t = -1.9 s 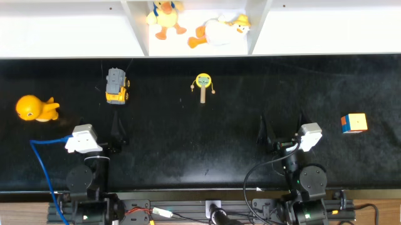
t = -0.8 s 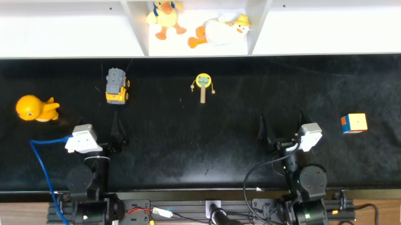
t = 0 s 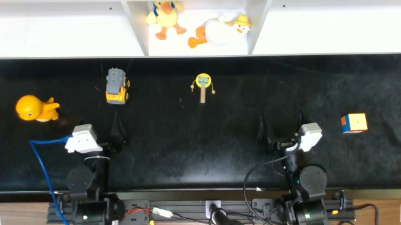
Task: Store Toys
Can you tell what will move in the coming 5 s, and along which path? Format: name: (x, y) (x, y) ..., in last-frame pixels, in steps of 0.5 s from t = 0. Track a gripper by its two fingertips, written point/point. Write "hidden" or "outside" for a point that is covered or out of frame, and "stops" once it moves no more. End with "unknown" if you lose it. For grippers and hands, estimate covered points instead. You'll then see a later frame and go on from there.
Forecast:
orange dinosaur toy: (37, 109) (37, 109) (37, 109) (37, 109) (37, 109) (37, 109) (37, 109) (37, 109) (37, 109) (31, 101) (21, 89)
robot's left gripper: (84, 117)/(115, 112) (84, 117)/(115, 112) (66, 125)/(101, 116) outside/(44, 101) outside/(15, 107) outside/(12, 103) outside/(32, 108) (10, 117)/(44, 111) (14, 113)/(46, 109) (24, 110)/(37, 108) (23, 107)/(31, 105)

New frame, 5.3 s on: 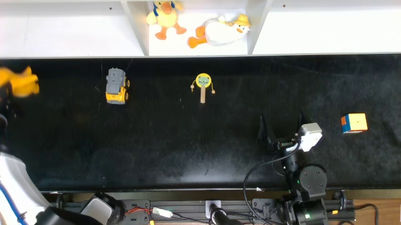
orange dinosaur toy: (15, 82) (28, 45) (35, 31) (34, 27) (33, 26) (33, 24) (32, 25) (31, 26) (29, 30) (30, 29) (31, 26)
robot's left gripper: (3, 82)/(9, 81) (15, 45)/(19, 45) (24, 30)/(28, 29) (27, 25)/(30, 25) (22, 23)/(37, 22) (14, 22)/(41, 20) (18, 17)/(35, 16) (15, 19)/(26, 17) (12, 21)/(23, 19) (14, 22)/(25, 20) (14, 14)/(38, 10)

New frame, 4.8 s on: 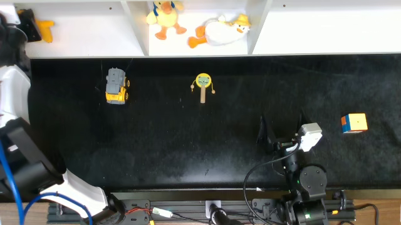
yellow and grey toy truck: (117, 86) (117, 86) (117, 86) (117, 86) (117, 86) (117, 86) (117, 86) (117, 86) (117, 86) (116, 84) (108, 73)
robot's left gripper: (16, 14)/(32, 11) (12, 15)/(42, 10) (11, 17)/(45, 11) (8, 27)/(42, 20) outside/(36, 34) (18, 71)/(58, 64) (77, 77)/(110, 78) (97, 79)/(126, 82) (100, 84)/(128, 86) (104, 83)/(127, 85) (106, 82)/(124, 82)

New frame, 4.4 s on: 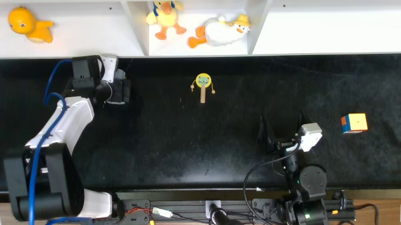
yellow and grey toy truck: (117, 86) (110, 75) (102, 64) (95, 53) (97, 44) (99, 38) (102, 38) stops
robot's left gripper: (103, 84)/(128, 85) (106, 82)/(124, 82) (102, 79)/(119, 79) (84, 48)/(104, 47) (86, 33)/(105, 32) (90, 31)/(108, 31) (82, 28)/(114, 28) (69, 49)/(107, 49) (61, 128)/(103, 127) (69, 147)/(109, 146) (69, 116)/(108, 114)

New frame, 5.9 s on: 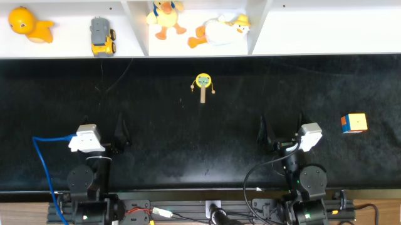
robot's right gripper: (263, 116)/(294, 112) (263, 116)/(294, 112) (263, 116)/(294, 112) (263, 116)/(294, 112) (263, 116)/(294, 112) (259, 117)/(287, 112) (248, 128)/(275, 119) (244, 112)/(276, 107) (203, 117)/(235, 107) (190, 109)/(214, 104) (188, 104)/(214, 100)

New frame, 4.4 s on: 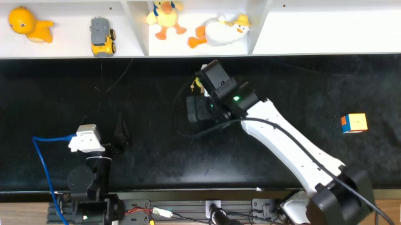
yellow rattle drum: (203, 86) hidden hidden hidden hidden hidden (208, 94) hidden (295, 87) (295, 69) (294, 39)
robot's right gripper: (190, 111)/(217, 104) (189, 107)/(214, 103) (187, 102)/(210, 99) (196, 100)/(210, 99) (197, 97)/(207, 96) (202, 96)/(203, 96) (208, 107)/(208, 107) (225, 114)/(225, 114) (282, 111)/(282, 111) (305, 69)/(305, 69) (292, 50)/(292, 50)

